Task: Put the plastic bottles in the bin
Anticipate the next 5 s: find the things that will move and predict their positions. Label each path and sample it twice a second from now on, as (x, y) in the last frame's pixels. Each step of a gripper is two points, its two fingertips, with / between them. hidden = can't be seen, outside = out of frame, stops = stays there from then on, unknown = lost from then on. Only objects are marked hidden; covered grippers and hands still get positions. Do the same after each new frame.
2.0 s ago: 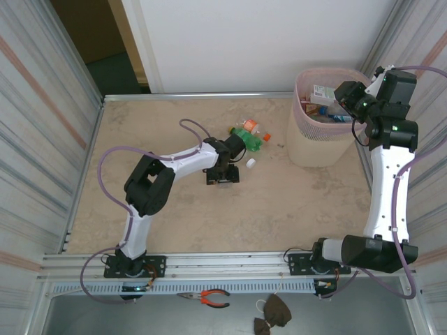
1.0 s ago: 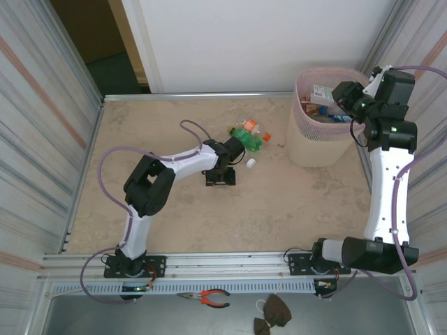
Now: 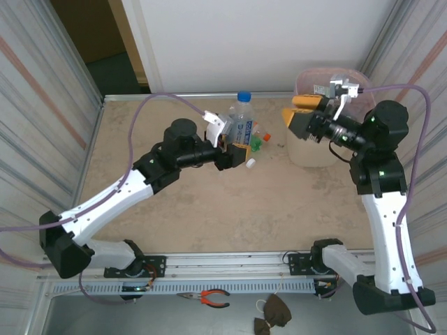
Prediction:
clear bottle with blue cap: (242, 127) (247, 137) (245, 140) (268, 117) (290, 95) (313, 73) (311, 89) (310, 105) (309, 110) stops
robot's left gripper: (241, 140)/(250, 150) (253, 150)/(254, 168) (254, 152)/(253, 171) (254, 152)/(253, 172) (243, 142)/(246, 171) (235, 147)/(240, 174) (233, 147)/(239, 174) (233, 147)/(238, 174) (231, 146)/(237, 172) (231, 132)/(246, 146) (220, 136)/(239, 138)
robot's right gripper: (286, 110)/(295, 99) (263, 144)/(267, 118) (247, 162)/(247, 137) (242, 157)/(242, 140) (250, 142)/(254, 127) (304, 84)/(315, 80) (313, 89)/(324, 90) (304, 110)/(318, 111) (307, 104)/(323, 104) (307, 97)/(322, 97) (310, 98)/(326, 97)

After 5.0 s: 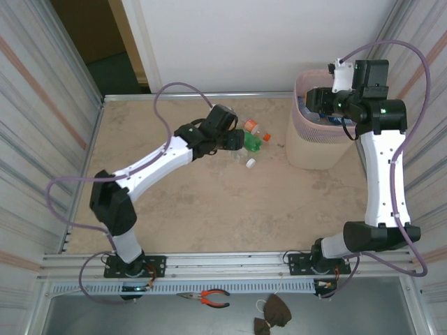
clear bottle with white cap: (237, 154) (236, 154) (236, 154) (233, 155) (227, 150) (224, 130) (232, 122) (243, 137) (241, 147) (225, 179) (205, 203)
robot's left gripper: (220, 137)/(239, 138) (220, 140)/(237, 134) (224, 148)/(237, 138) (224, 152)/(233, 145) (217, 151)/(225, 146) (219, 118)/(226, 115) (232, 100)/(236, 107) (252, 122)/(251, 136) (254, 127)/(252, 142) (248, 118)/(247, 144) (231, 115)/(237, 134)
robot's right gripper: (310, 97)/(326, 96) (312, 100)/(328, 99) (313, 100)/(329, 99) (312, 101)/(328, 100) (307, 108)/(323, 106) (296, 112)/(310, 109) (282, 115)/(292, 105) (258, 144)/(262, 120) (250, 155)/(252, 134) (250, 152)/(251, 137) (247, 147)/(251, 136)

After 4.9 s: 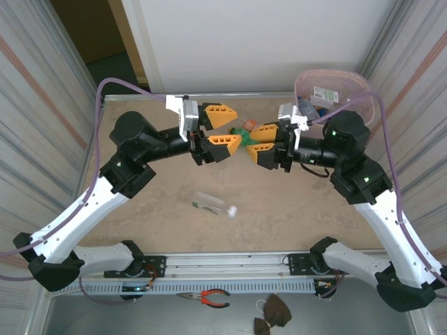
clear bottle with white cap: (213, 204) (174, 196) (159, 190) (159, 188) (159, 187) (170, 173) (187, 151) (203, 128) (228, 154) stops
robot's left gripper: (236, 116)/(240, 138) (203, 132)/(215, 138) (152, 167)/(170, 160) (143, 192)/(159, 172) (152, 194)/(160, 175) (153, 189)/(158, 175) (157, 145)/(164, 133) (200, 116)/(205, 125) (233, 139)/(227, 163) stops
robot's right gripper: (248, 147)/(251, 135) (244, 155)/(249, 145) (243, 155)/(248, 145) (243, 155)/(249, 146) (245, 155)/(251, 146) (246, 156)/(253, 146) (244, 154)/(252, 143) (239, 152)/(248, 133) (241, 171)/(241, 137) (233, 171)/(234, 146) (233, 168)/(234, 147)

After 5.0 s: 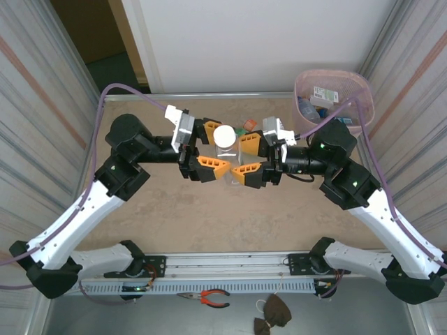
clear bottle with white cap: (228, 155) (272, 106) (324, 94) (336, 104) (332, 111) (330, 112) stops
robot's left gripper: (233, 137)/(229, 164) (206, 125)/(214, 152) (208, 125)/(216, 150) (210, 124)/(219, 145) (209, 125)/(219, 145) (208, 124)/(218, 144) (202, 124)/(214, 140) (188, 129)/(202, 141) (184, 131)/(199, 142) (178, 133)/(193, 144) (178, 133)/(193, 143)
robot's right gripper: (233, 168)/(234, 147) (268, 117)/(281, 106) (324, 89)/(341, 92) (329, 110)/(346, 112) (322, 121)/(338, 123) (322, 117)/(345, 119) (303, 102)/(326, 101) (249, 111)/(265, 103) (235, 129)/(247, 120) (234, 136)/(245, 128) (233, 140)/(245, 132)

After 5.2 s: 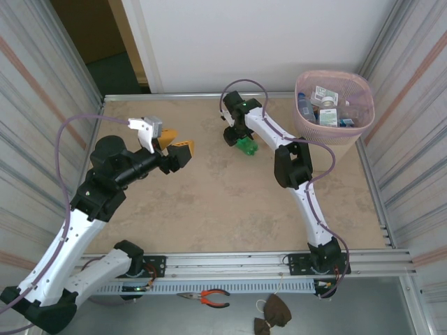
green bottle with yellow cap: (243, 142) (238, 143) (238, 135) (252, 107) (297, 87) (316, 87) (311, 96) (312, 102) (320, 103) stops
robot's right gripper: (232, 141)/(244, 133) (229, 146)/(241, 138) (229, 142)/(240, 136) (240, 108)/(253, 102) (285, 81)/(301, 78) (314, 89)/(328, 92) (303, 90)/(316, 96) (304, 91)/(322, 99) (310, 86)/(324, 90) (316, 91)/(326, 93) (318, 93)/(329, 95)

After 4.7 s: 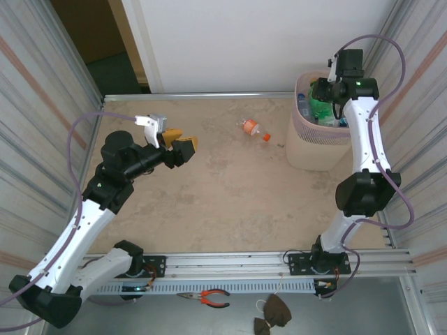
clear bottle with orange label and cap: (253, 128) (253, 128) (253, 128) (253, 128) (253, 128) (252, 127) (251, 125) (255, 112) (286, 85) (334, 80) (349, 99)
robot's right gripper: (318, 92)/(328, 93) (317, 96)/(329, 97) (289, 90)/(303, 88) (248, 109)/(259, 103) (242, 126)/(255, 116) (246, 130)/(258, 121) (245, 133)/(256, 126) (242, 113)/(254, 106) (272, 81)/(287, 78) (334, 77)/(351, 80) (339, 92)/(359, 97)

